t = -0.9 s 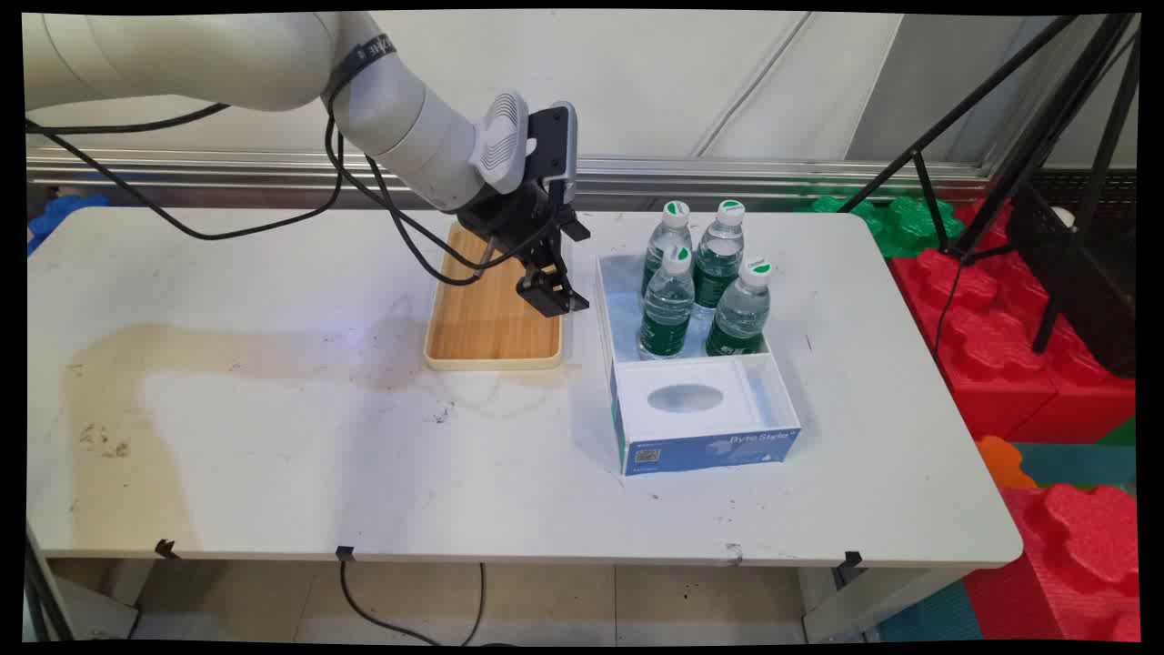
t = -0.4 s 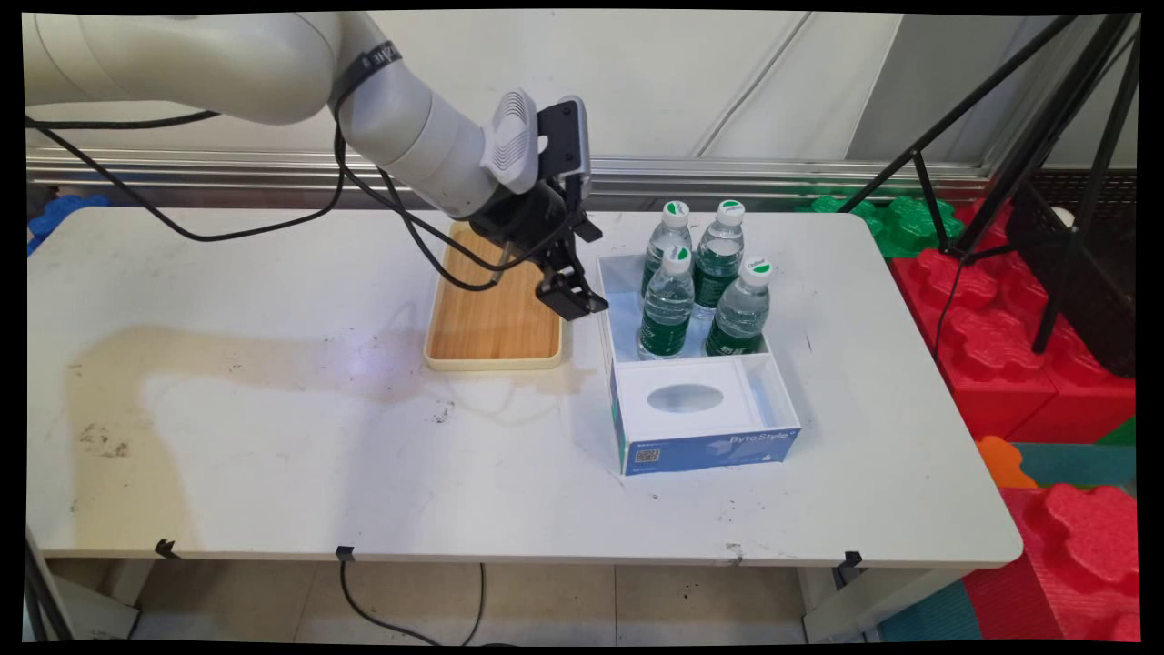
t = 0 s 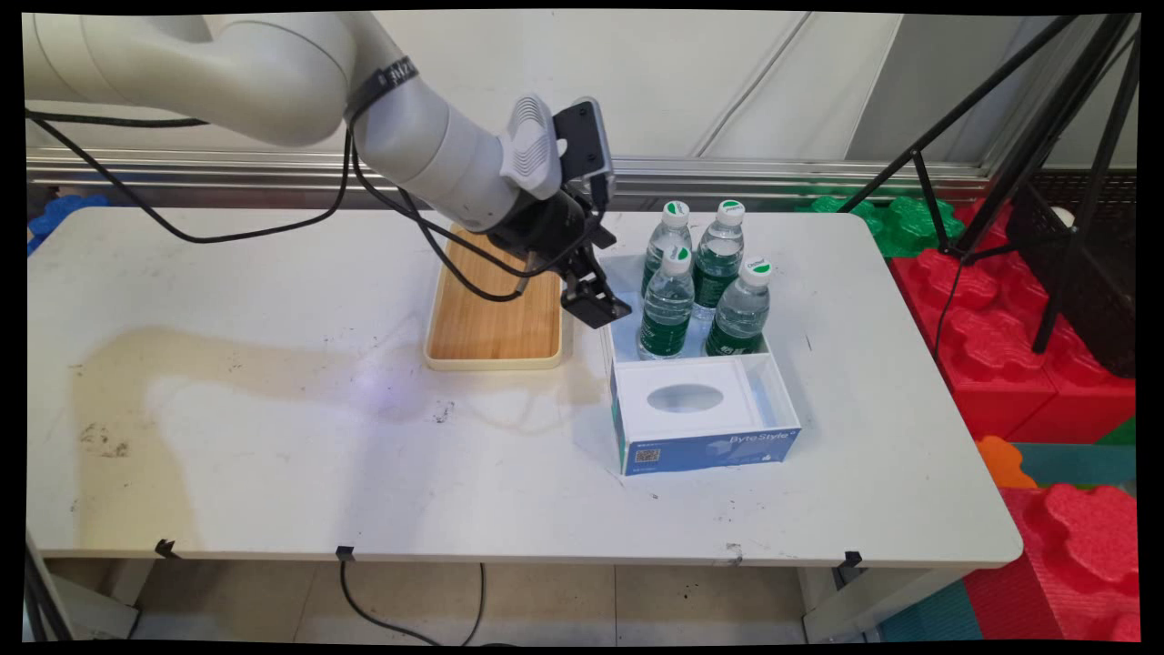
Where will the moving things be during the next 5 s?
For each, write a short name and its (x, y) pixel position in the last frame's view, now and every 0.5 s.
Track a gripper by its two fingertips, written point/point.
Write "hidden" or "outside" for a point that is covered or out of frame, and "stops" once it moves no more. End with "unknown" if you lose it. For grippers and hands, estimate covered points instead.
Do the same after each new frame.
water bottle with green label: (667, 306) (667, 306) (667, 306) (665, 304) (664, 303) (662, 299) (664, 284) (643, 229) (587, 181) (542, 154) (538, 147)
black robot gripper: (628, 311)/(613, 240) (659, 306)/(637, 237) (687, 309)/(666, 246) (688, 308)/(671, 257) (689, 307)/(676, 268) (690, 303)/(680, 274) (691, 287)/(680, 258) (671, 231)/(660, 202) (615, 180)/(604, 151) (571, 150)/(559, 123) (567, 142)/(557, 117)

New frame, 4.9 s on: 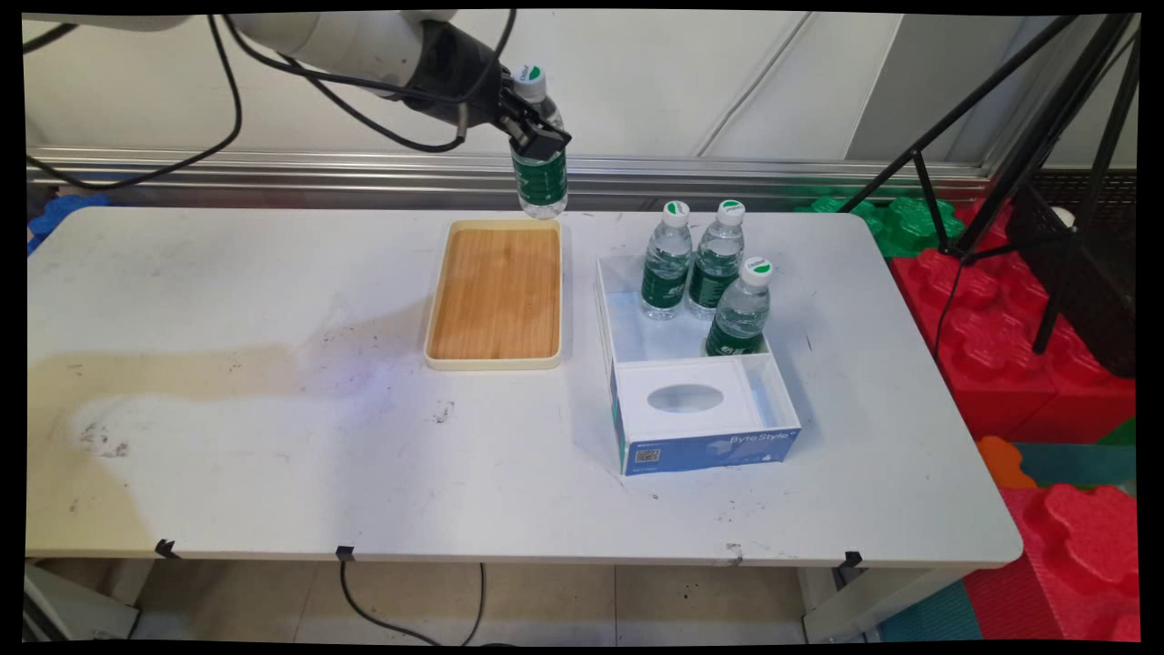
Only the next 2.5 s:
water bottle with green label: (536, 146) (543, 151) (535, 165) (526, 181) (533, 193) (533, 196)
black robot gripper: (566, 140)/(555, 115) (571, 147)/(562, 123) (561, 163)/(553, 140) (550, 179)/(543, 157) (555, 189)/(547, 167) (562, 203)/(546, 157)

